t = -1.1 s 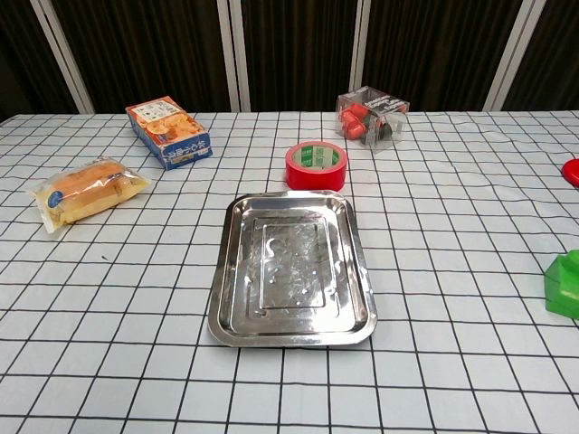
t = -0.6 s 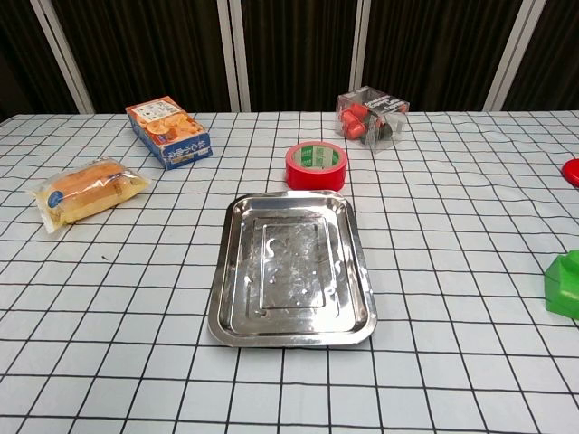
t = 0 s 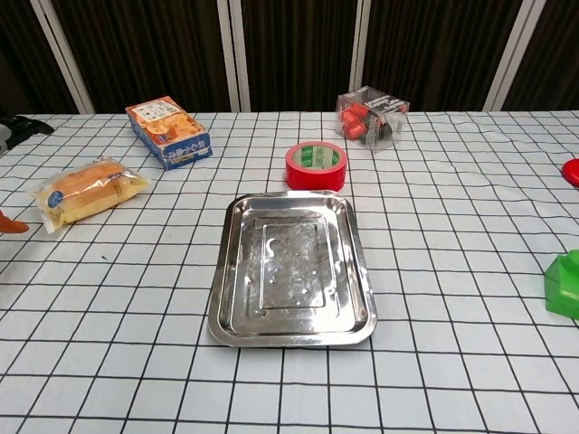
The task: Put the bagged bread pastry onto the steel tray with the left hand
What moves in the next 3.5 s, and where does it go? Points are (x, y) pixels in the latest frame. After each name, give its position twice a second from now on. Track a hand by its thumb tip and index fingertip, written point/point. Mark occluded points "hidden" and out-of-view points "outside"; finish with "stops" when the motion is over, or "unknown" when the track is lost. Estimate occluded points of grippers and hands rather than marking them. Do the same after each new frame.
bagged bread pastry: (90, 193) (90, 193) (99, 190) (102, 191) (155, 150) (268, 179) (309, 217) (310, 218)
left hand: (27, 228)/(53, 131) (50, 229)/(73, 145) (76, 235)/(100, 161) (86, 225)/(100, 163) (135, 189)/(151, 120) (241, 218)/(263, 147) (282, 252)/(317, 168) (281, 249)/(327, 148)

